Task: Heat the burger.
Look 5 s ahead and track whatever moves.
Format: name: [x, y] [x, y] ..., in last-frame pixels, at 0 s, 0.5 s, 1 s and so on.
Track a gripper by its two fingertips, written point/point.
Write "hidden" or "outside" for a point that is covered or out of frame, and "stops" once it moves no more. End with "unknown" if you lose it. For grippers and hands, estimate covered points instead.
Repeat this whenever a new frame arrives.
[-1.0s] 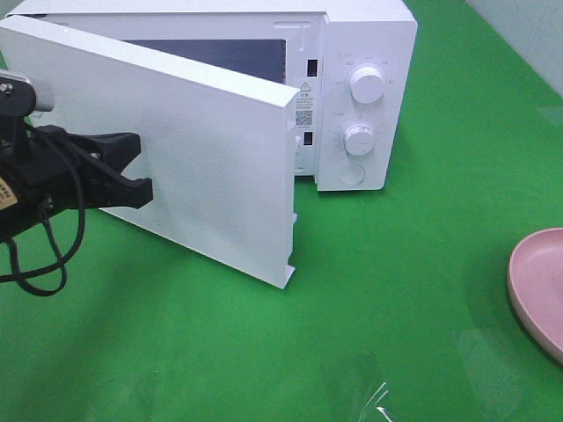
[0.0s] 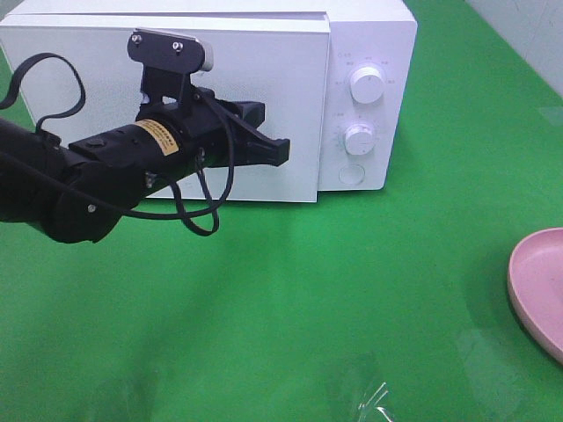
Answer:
black gripper: [288, 151]/[263, 113] [309, 127]/[280, 95] [337, 131]/[306, 100] [329, 147]/[302, 119] [330, 155]/[306, 127] outside outside outside outside outside outside

